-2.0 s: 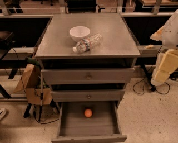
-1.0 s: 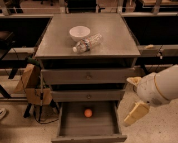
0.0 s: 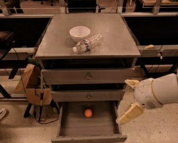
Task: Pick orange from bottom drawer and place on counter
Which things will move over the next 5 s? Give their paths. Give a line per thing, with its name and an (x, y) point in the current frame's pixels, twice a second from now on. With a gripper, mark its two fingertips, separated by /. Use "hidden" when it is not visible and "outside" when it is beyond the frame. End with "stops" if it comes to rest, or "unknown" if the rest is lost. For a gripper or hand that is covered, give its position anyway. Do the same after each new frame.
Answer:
robot gripper: (117, 122)/(125, 81) (115, 123)/(125, 90) (113, 123)/(125, 99) (112, 125)/(124, 100) (110, 127)/(122, 102) (107, 130)/(117, 108) (105, 133)/(115, 112) (103, 134)/(112, 114) (97, 134)/(105, 116) (91, 134)/(98, 117) (89, 134)/(96, 118)

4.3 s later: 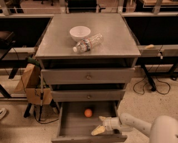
robot gripper: (92, 134)/(99, 117) (90, 134)/(97, 117) (88, 133)/(96, 118) (86, 130)/(93, 115) (84, 127)/(92, 113) (83, 125)/(93, 111) (82, 122)/(94, 108) (81, 121)/(93, 107) (80, 120)/(93, 106) (80, 119)/(93, 105) (80, 118)/(94, 105)

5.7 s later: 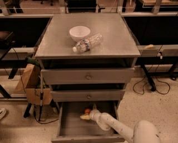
orange: (88, 113) (89, 112) (89, 112) (89, 113) (91, 113) (93, 114) (98, 113) (102, 107) (103, 102) (104, 102) (108, 100)
robot gripper: (81, 117)/(95, 104) (82, 114)/(91, 106) (83, 114)/(90, 107) (84, 115)/(90, 108) (85, 116)/(92, 108) (88, 117)/(93, 109) (92, 116)/(97, 107) (96, 111)/(100, 101) (97, 107)/(100, 96) (98, 107)/(101, 96) (102, 105)/(105, 94)

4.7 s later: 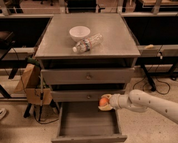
orange: (105, 103) (113, 97) (128, 86) (131, 79) (132, 77) (130, 63) (123, 44) (113, 36) (106, 35) (104, 35) (106, 37)
robot gripper: (98, 107)/(102, 96) (106, 102)/(110, 90) (119, 91)/(125, 77) (122, 84)/(128, 69) (122, 81)/(129, 66) (119, 69)/(127, 53) (113, 51)/(120, 33) (103, 43)/(110, 26) (97, 42)/(104, 26) (95, 42)/(101, 27) (97, 42)/(105, 29)

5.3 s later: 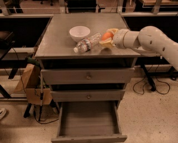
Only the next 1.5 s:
robot gripper: (99, 42)/(107, 30) (102, 42)/(109, 30) (101, 42)/(109, 29) (99, 49)/(113, 26)

